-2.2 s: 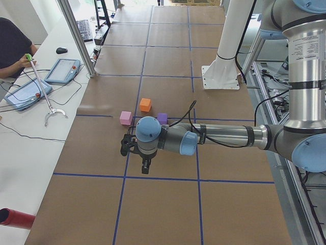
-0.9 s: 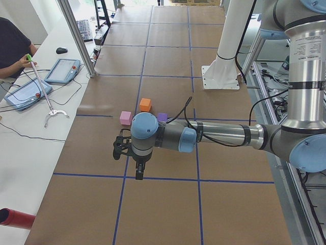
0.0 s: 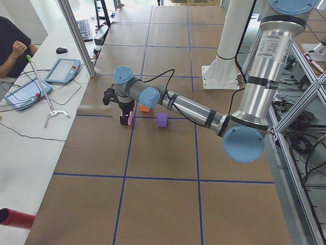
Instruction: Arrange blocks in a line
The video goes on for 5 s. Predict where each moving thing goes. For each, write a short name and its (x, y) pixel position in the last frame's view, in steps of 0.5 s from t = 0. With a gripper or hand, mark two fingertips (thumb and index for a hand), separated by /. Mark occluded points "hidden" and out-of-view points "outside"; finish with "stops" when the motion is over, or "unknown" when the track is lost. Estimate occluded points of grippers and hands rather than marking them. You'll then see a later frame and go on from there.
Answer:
orange block: (145, 105) (145, 105) (145, 105) (145, 105) (145, 105) (145, 105) (145, 104) (141, 102) (137, 100) (138, 105) (139, 110)
human hand on the left: (23, 45)/(25, 47) (30, 47)/(34, 50) (31, 51)/(34, 54) stops
robot's left gripper: (127, 120)/(133, 108) (139, 108)/(144, 97) (142, 105)/(148, 95) (142, 107)/(146, 97) (143, 109)/(146, 99) (145, 109)/(148, 100) (145, 111)/(148, 101) (145, 109)/(147, 102) (138, 104)/(140, 98) (138, 110)/(140, 103) (140, 118)/(142, 111)

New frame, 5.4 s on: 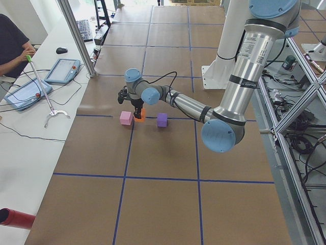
human hand on the right: (32, 48)/(34, 53) (31, 49)/(32, 53) (31, 49)/(29, 53) (30, 50)/(28, 53) outside outside outside outside outside outside outside
robot's left gripper: (140, 119)/(142, 113) (142, 122)/(143, 115) (141, 123)/(143, 116) (142, 123)/(143, 116) (142, 123)/(144, 117) (142, 123)/(144, 116) (142, 125)/(144, 115) (141, 124)/(144, 113) (141, 121)/(144, 110) (140, 119)/(142, 108) (135, 118)/(137, 106)

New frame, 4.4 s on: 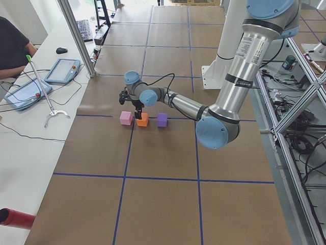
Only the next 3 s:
robot's left gripper: (140, 119)/(142, 108) (136, 117)/(138, 105) (128, 135)/(133, 122) (125, 158)/(131, 143) (124, 169)/(131, 152) (127, 171)/(132, 153) (128, 170)/(133, 153)

